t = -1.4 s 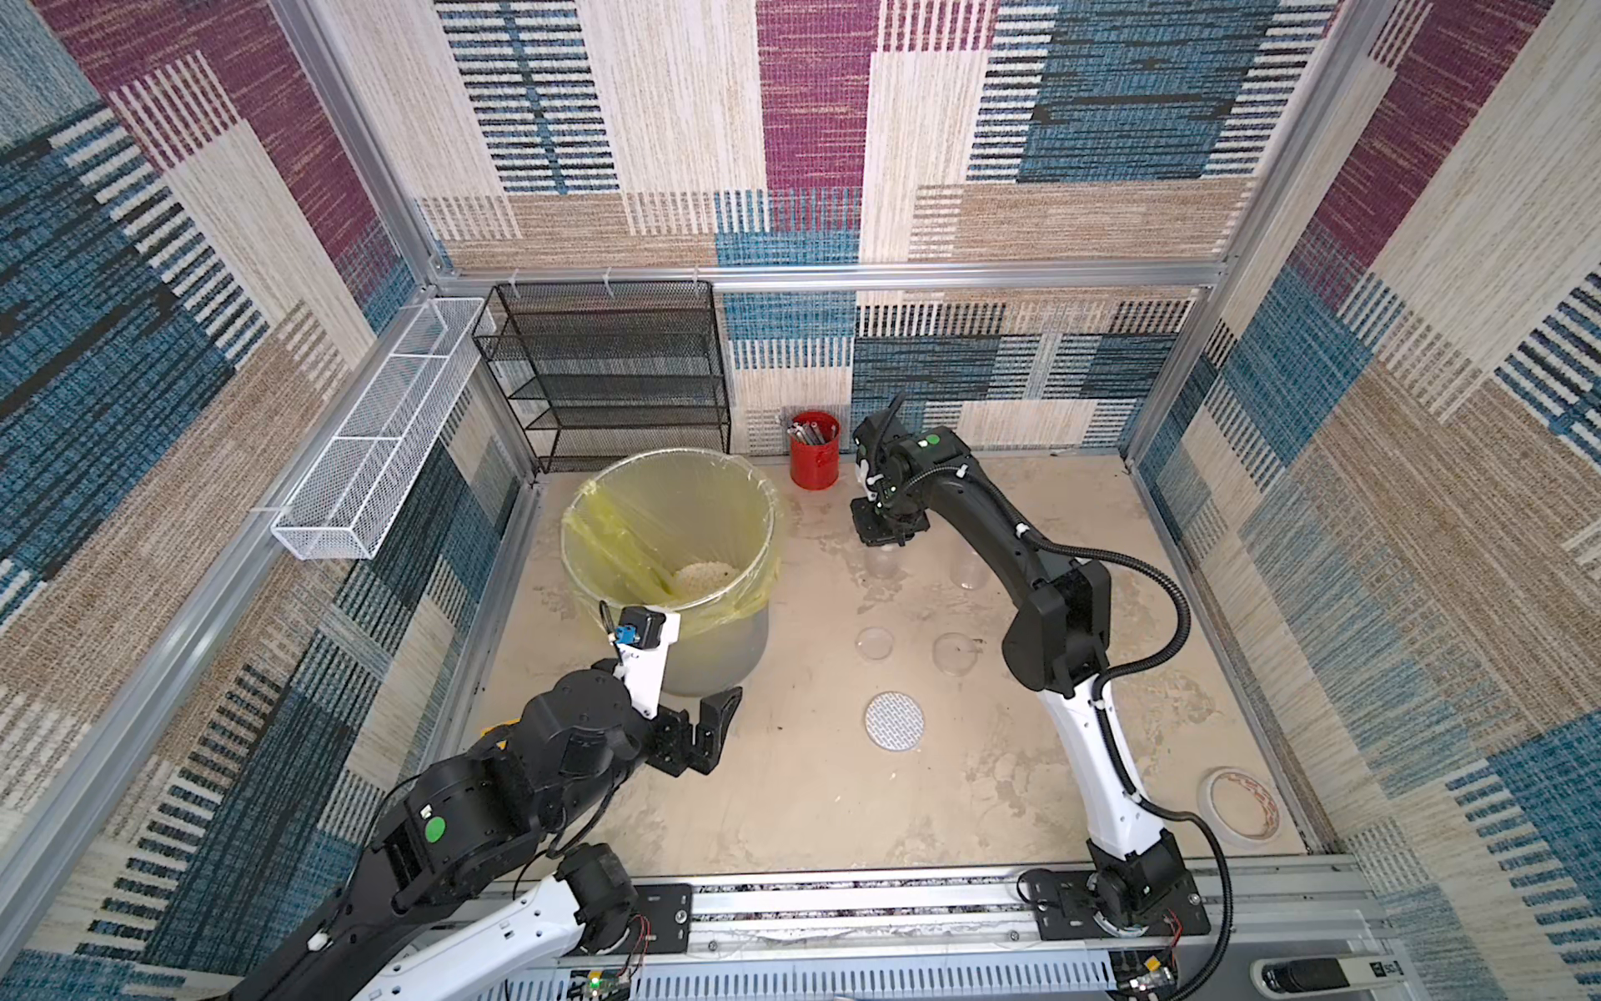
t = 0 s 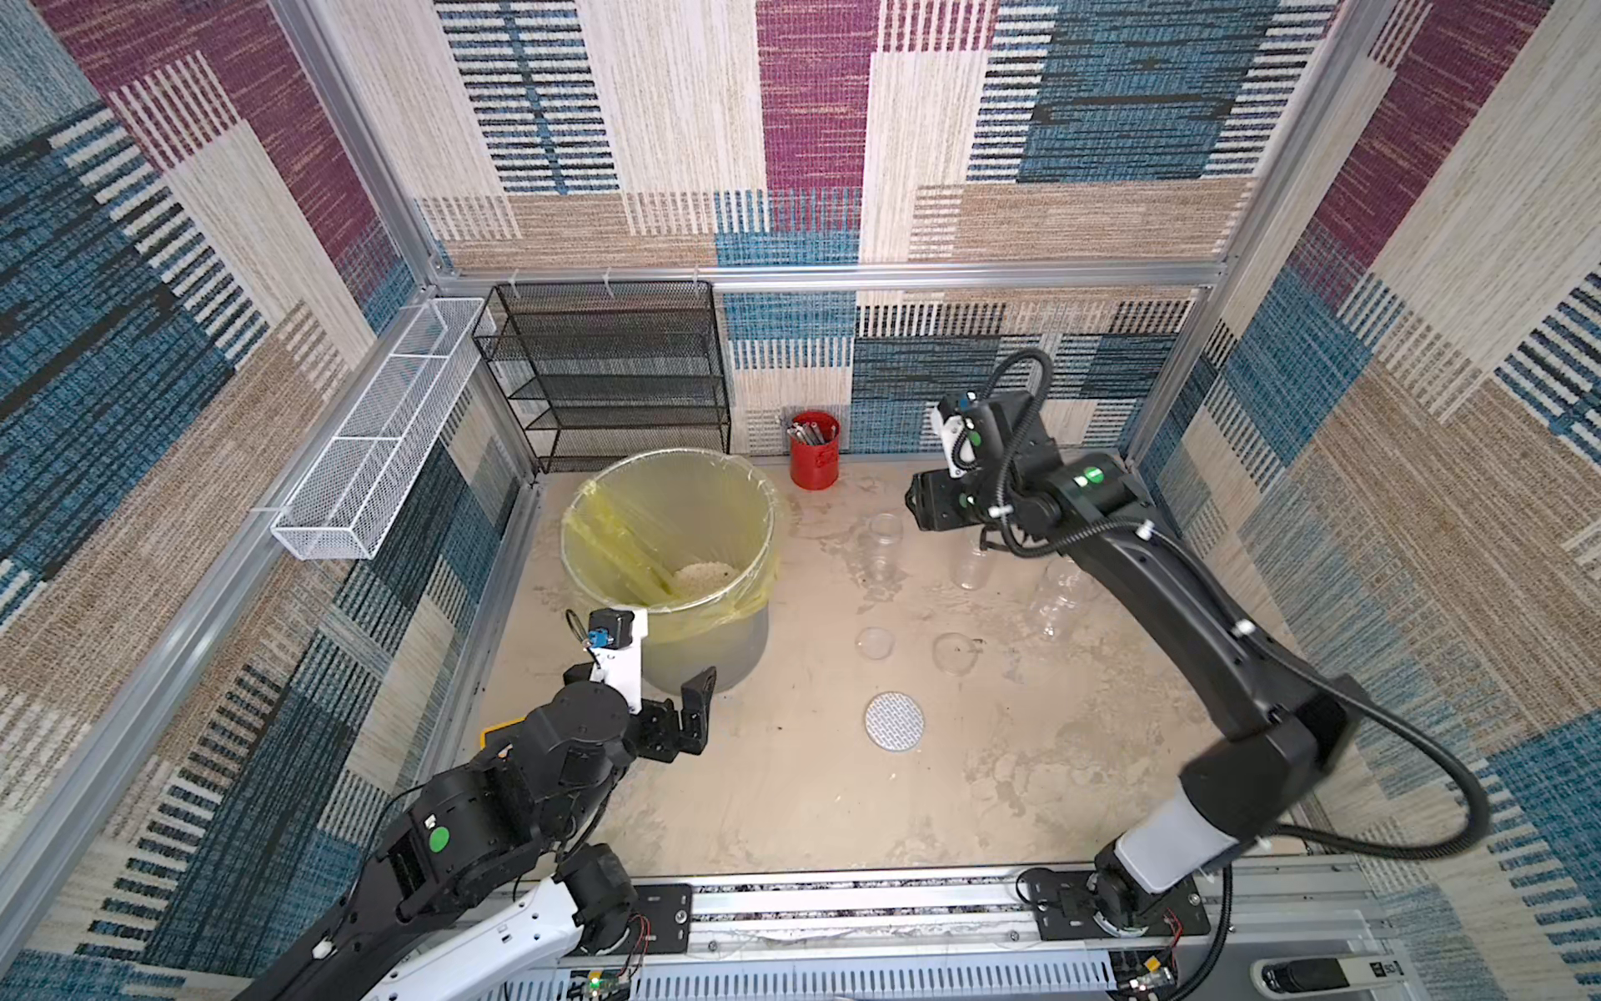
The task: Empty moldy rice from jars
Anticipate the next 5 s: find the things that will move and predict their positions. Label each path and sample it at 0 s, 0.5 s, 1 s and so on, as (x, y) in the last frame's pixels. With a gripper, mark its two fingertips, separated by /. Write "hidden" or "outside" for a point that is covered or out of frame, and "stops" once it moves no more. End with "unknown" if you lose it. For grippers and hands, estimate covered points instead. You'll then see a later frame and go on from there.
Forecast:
trash bin with yellow liner: (670, 568) (670, 568) (670, 568) (649, 545) (628, 521) (610, 498) stops
robot's left gripper: (636, 659)/(716, 672) (660, 669)/(733, 677) (735, 660)/(800, 674) (731, 617)/(792, 621) (657, 598)/(721, 587) (597, 601)/(663, 583) (575, 611)/(642, 591) (578, 620)/(645, 605) (592, 612)/(657, 605) stops
robot's right gripper: (908, 499)/(952, 492) (946, 563)/(995, 553) (963, 579)/(1010, 570) (970, 590)/(1017, 581) (966, 595)/(1014, 586) (972, 602)/(1023, 593) (990, 586)/(1062, 580) (1052, 577)/(1130, 585) (1043, 595)/(1117, 599) (1023, 599)/(1092, 593) (1023, 586)/(1091, 581)

